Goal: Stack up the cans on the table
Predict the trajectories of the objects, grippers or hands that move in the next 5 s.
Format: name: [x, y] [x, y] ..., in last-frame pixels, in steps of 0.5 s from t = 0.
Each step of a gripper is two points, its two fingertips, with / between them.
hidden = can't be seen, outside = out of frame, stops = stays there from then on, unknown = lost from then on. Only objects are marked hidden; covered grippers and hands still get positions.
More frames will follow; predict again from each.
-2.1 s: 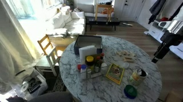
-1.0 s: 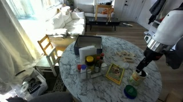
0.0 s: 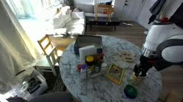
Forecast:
orange-labeled can: [140, 75] [140, 74] [141, 73] [141, 72] [144, 65] [147, 58] [145, 59] [141, 65] [139, 69] stops
gripper: [145, 72]/[137, 76] [139, 73]/[133, 74] [136, 74]/[135, 74] [138, 70]/[137, 70] [144, 58]/[142, 58] [145, 55]/[143, 55] [142, 58]/[141, 58] [138, 64]/[137, 64] [137, 67]/[135, 67] [142, 65]/[134, 65] [145, 75]/[134, 73]

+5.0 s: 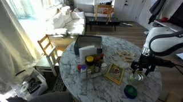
green-labeled can: [136, 78] [136, 78] [134, 78] [134, 76] [138, 74] [141, 66] [141, 64] [140, 66] stops
gripper: [145, 75]/[134, 73] [139, 77]/[129, 76] [133, 76]/[127, 76] [131, 74]/[130, 74] [136, 73]/[135, 74] [139, 62]/[137, 62] [139, 63]/[138, 63] [138, 64]/[136, 64] stops

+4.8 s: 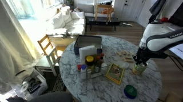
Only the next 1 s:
gripper: [138, 64]/[137, 64] [138, 65]/[137, 65] [141, 60]/[135, 59]

